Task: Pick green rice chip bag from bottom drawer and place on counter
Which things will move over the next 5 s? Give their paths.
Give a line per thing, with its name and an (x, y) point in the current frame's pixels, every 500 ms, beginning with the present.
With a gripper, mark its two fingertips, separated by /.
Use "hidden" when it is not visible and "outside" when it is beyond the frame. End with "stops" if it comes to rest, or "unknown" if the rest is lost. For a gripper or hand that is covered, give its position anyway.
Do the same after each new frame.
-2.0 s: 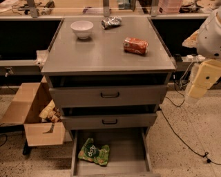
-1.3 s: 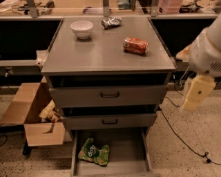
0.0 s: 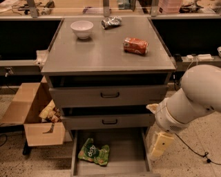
robot gripper: (147, 106)/(152, 159) (138, 121)/(141, 168) (126, 137)/(127, 176) (120, 142)/(118, 176) (118, 143)/(117, 176) (114, 143)/(113, 175) (107, 143)/(105, 172) (106, 142)/(104, 170) (104, 141)/(102, 168) (102, 139)/(99, 165) (100, 139)/(97, 164)

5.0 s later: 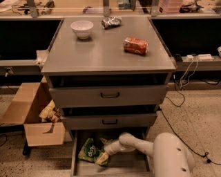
green rice chip bag: (94, 153) (93, 153) (95, 152) (97, 149) (102, 145) (103, 144) (104, 141) (107, 131) (110, 115) (108, 112) (106, 94)
robot gripper: (100, 139)/(97, 164) (98, 144)/(96, 159) (98, 148)/(97, 154) (100, 147)/(100, 151) (107, 144)/(107, 147) (109, 143)/(109, 146) (111, 140)/(111, 144) (116, 129)/(116, 134) (121, 114)/(121, 119) (118, 111)/(118, 115) (116, 93)/(115, 98)

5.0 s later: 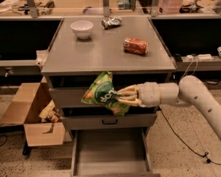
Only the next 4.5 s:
green rice chip bag: (106, 94) (109, 62) (111, 50) (112, 48) (114, 46) (114, 45) (114, 45) (115, 44) stops
red soda can: (136, 46) (136, 46) (136, 46) (136, 46) (136, 46) (136, 46) (136, 45) (136, 43) (137, 41) (137, 41)
robot gripper: (116, 93)/(115, 98) (119, 59)/(119, 65) (121, 46)/(121, 52) (122, 44)/(122, 50) (123, 41)/(123, 47) (122, 40)/(121, 46) (121, 38)/(120, 43) (122, 37)/(121, 42) (122, 36)/(121, 41) (121, 34)/(120, 45)

